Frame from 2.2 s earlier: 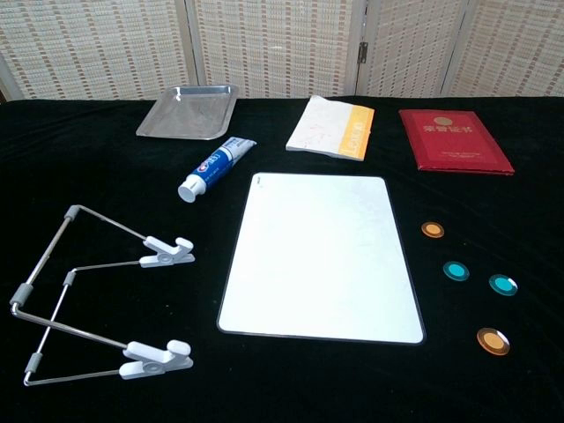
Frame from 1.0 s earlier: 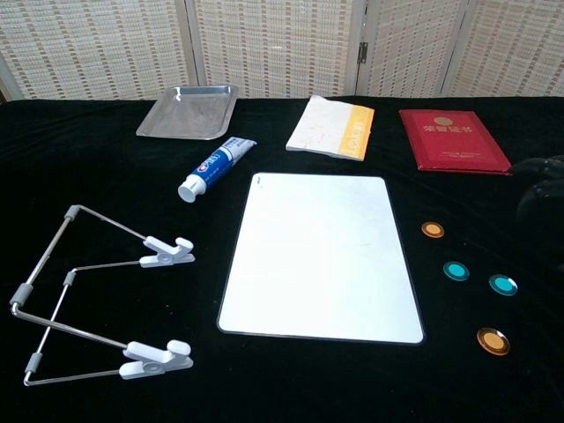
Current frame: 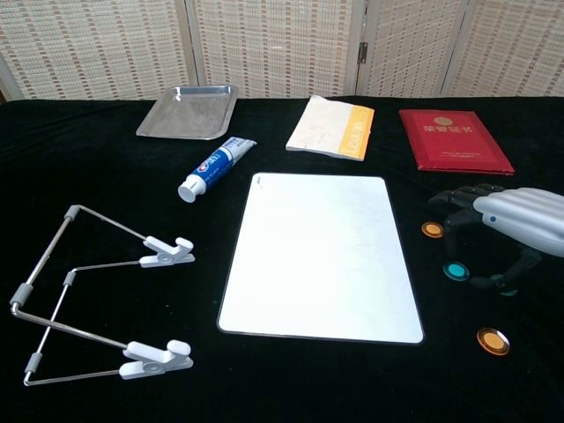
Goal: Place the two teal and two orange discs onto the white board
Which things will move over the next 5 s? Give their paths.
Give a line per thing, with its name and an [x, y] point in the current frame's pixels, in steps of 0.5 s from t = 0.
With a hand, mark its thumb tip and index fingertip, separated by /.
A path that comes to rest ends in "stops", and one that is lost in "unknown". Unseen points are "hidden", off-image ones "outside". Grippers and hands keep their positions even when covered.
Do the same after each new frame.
teal disc: [456, 271] [453, 271] [453, 265] [385, 240] [326, 257] [315, 275] [315, 283] stops
right robot hand: [472, 281]/[452, 255] [464, 282]/[447, 260] [463, 275]/[446, 255] [395, 251]/[377, 228] [336, 267]/[318, 246] [349, 264]/[316, 224] [432, 264]/[391, 216] [531, 286]/[502, 252] [517, 298]/[493, 270] [515, 297]/[494, 274] [509, 290]/[486, 267]

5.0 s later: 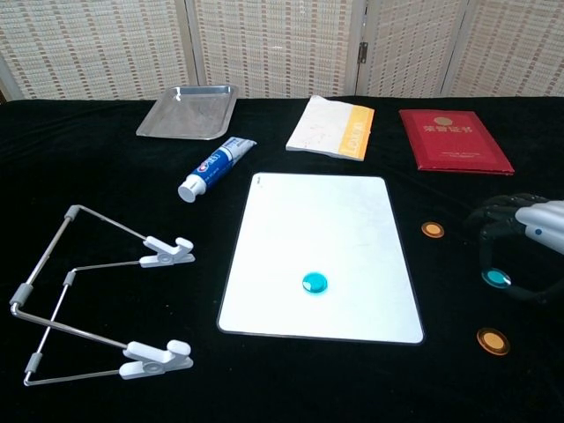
teal disc: [496, 278] [390, 271] [357, 271] [348, 281] stops
orange disc: [493, 341] [493, 341] [493, 341] [493, 341] [493, 341] [493, 341] [493, 341] [493, 340] [478, 315] [398, 231] [331, 222]
right robot hand: [509, 290]/[486, 267] [401, 281]/[380, 260] [367, 281]/[347, 261] [362, 283]/[330, 253] [438, 275]/[404, 240] [483, 312]/[448, 276] [516, 361]/[479, 324] [509, 356]/[476, 325] [491, 332]/[463, 303] [407, 245]/[385, 222] [339, 233]/[321, 215]

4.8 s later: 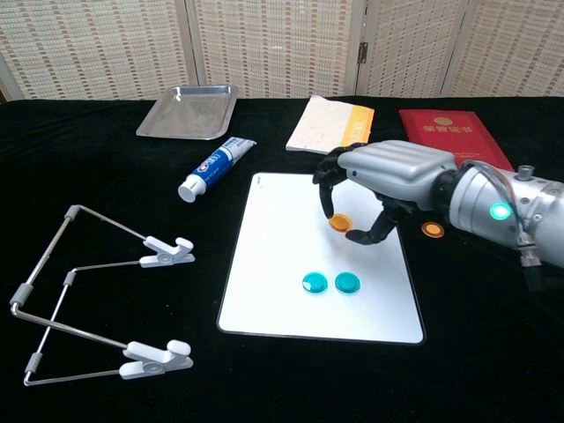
orange disc: [340, 223] [318, 220] [314, 236] stops
orange disc: [433, 230] [433, 230] [433, 230] [433, 230] [433, 230] [433, 231] [433, 229] [393, 227] [348, 227] [343, 235] [343, 235]
right robot hand: [348, 234]/[330, 215] [326, 232]/[309, 214] [323, 230]/[289, 193] [411, 224]/[385, 195] [446, 232]/[425, 209] [446, 240]/[428, 220] [444, 238]/[428, 219] [404, 236]/[388, 218] [359, 236]/[344, 219] [354, 238]/[330, 211] [422, 175]/[396, 133]

